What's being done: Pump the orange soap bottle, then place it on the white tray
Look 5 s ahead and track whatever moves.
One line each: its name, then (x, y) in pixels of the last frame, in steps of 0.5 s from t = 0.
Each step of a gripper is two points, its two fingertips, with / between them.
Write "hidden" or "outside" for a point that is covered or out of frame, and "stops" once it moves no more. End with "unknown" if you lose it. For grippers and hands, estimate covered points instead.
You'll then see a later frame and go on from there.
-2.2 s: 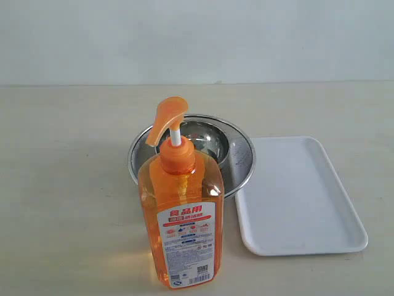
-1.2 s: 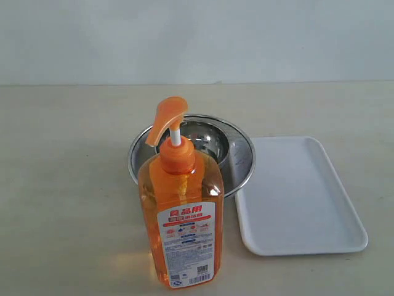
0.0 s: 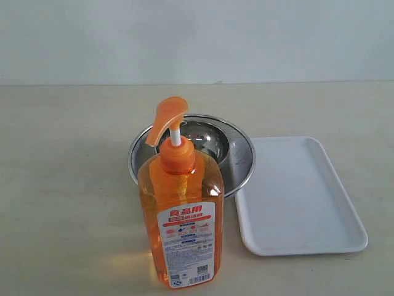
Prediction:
robot's left gripper: outside outside outside (61, 182)/(63, 184) (126, 217)/(127, 220) (110, 178)/(139, 235) (112, 172)/(140, 238) (127, 171)/(152, 234) (141, 166)/(162, 229) (146, 161)/(166, 225) (172, 164)/(192, 228)

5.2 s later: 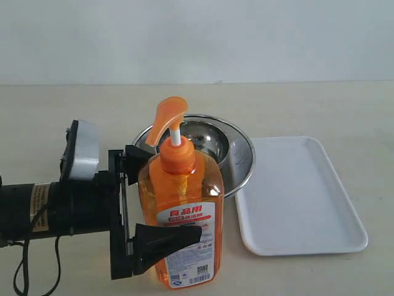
orange soap pump bottle: (182, 205) (183, 204) (183, 203) (182, 194) (149, 190) (65, 151) (53, 113) (73, 120) (82, 125) (88, 126) (88, 126)
robot's left gripper: (182, 167)/(201, 231) (186, 162)/(206, 222) (186, 160)/(206, 219) (191, 168)/(204, 206) (153, 162)/(175, 194) (57, 126)/(95, 147) (27, 71)/(73, 81) (57, 100)/(97, 106) (71, 99)/(109, 114) (80, 99)/(116, 120) (80, 99)/(116, 120)

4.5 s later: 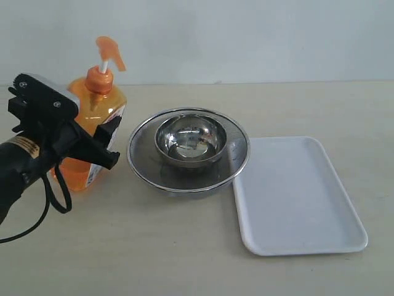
orange soap pump bottle: (88, 126) (88, 126) (87, 125) (84, 124) (80, 126) (81, 126) (83, 125) (85, 127) (87, 129) (90, 129) (92, 129)
robot's left gripper: (80, 99)/(116, 120) (80, 99)/(116, 120) (74, 99)/(111, 119) (72, 97)/(111, 116) (66, 99)/(107, 116) (68, 97)/(108, 117) (74, 95)/(113, 116) (78, 96)/(116, 118) (82, 99)/(119, 121) (90, 97)/(124, 123) (89, 99)/(122, 127)
robot's right gripper: outside outside outside outside outside (145, 5)/(146, 5) (86, 71)/(87, 70) (130, 58)/(131, 58) (144, 50)/(145, 50) (145, 23)/(146, 23) (150, 17)/(151, 17)

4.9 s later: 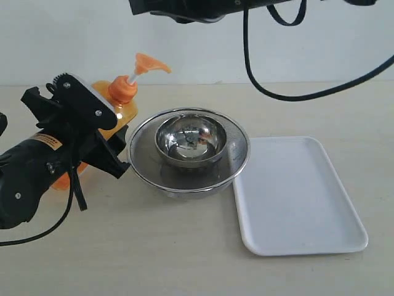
orange soap pump bottle: (92, 129) (92, 129) (93, 131) (94, 132) (94, 130) (95, 130) (96, 131) (95, 133) (94, 135) stops
robot's left gripper: (89, 99)/(122, 126) (90, 100)/(123, 127) (91, 102)/(124, 129) (92, 103)/(124, 131) (91, 100)/(123, 127) (91, 100)/(124, 127) (96, 98)/(126, 128) (99, 103)/(128, 132) (97, 103)/(125, 133) stops
robot's right gripper: (149, 4)/(150, 3) (159, 54)/(159, 54) (155, 66)/(155, 66) (143, 63)/(143, 63) (160, 86)/(160, 86) (166, 81)/(166, 81) (160, 54)/(160, 54) (160, 77)/(160, 77) (160, 81)/(160, 81) (155, 88)/(155, 88) (155, 87)/(155, 87)

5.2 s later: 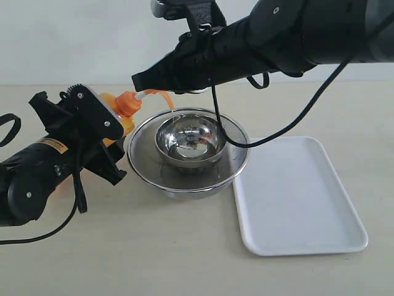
orange soap pump bottle: (92, 137) (93, 137) (100, 131) (100, 131) (100, 131) (100, 131) (101, 131) (102, 131) (102, 131) (98, 131) (96, 134)
robot's left gripper: (95, 105)/(124, 134) (95, 105)/(124, 134) (103, 100)/(133, 129) (103, 100)/(133, 129) (104, 100)/(133, 129) (104, 100)/(133, 129) (104, 100)/(134, 129) (106, 100)/(136, 129) (106, 100)/(136, 129) (104, 100)/(134, 129) (101, 102)/(130, 131)
robot's right gripper: (155, 87)/(155, 87) (155, 85)/(155, 85) (172, 58)/(172, 58) (164, 70)/(164, 70) (157, 85)/(157, 85) (174, 28)/(174, 28) (184, 31)/(184, 31) (176, 65)/(176, 65) (170, 57)/(170, 57) (156, 67)/(156, 67) (155, 80)/(155, 80)

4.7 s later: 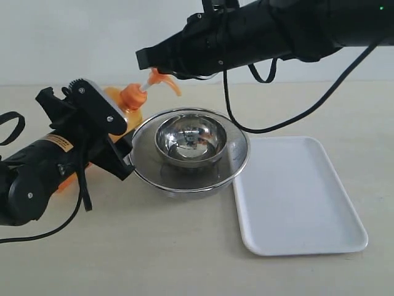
orange soap pump bottle: (97, 133) (95, 135) (94, 137) (99, 131) (94, 129) (81, 131) (75, 102) (175, 55) (278, 74) (289, 94) (294, 115)
robot's left gripper: (103, 101)/(133, 130) (100, 104)/(129, 133) (100, 105)/(129, 134) (105, 98)/(137, 126) (94, 93)/(130, 114) (64, 100)/(106, 109) (45, 62)/(91, 65) outside (273, 28)/(321, 43) (297, 68)/(338, 86) (299, 84)/(338, 105)
robot's right gripper: (156, 72)/(156, 72) (156, 86)/(156, 86) (156, 84)/(156, 84) (206, 45)/(206, 45) (307, 101)/(307, 101) (326, 136)/(326, 136) (327, 134)/(327, 134) (391, 155)/(391, 155) outside outside outside

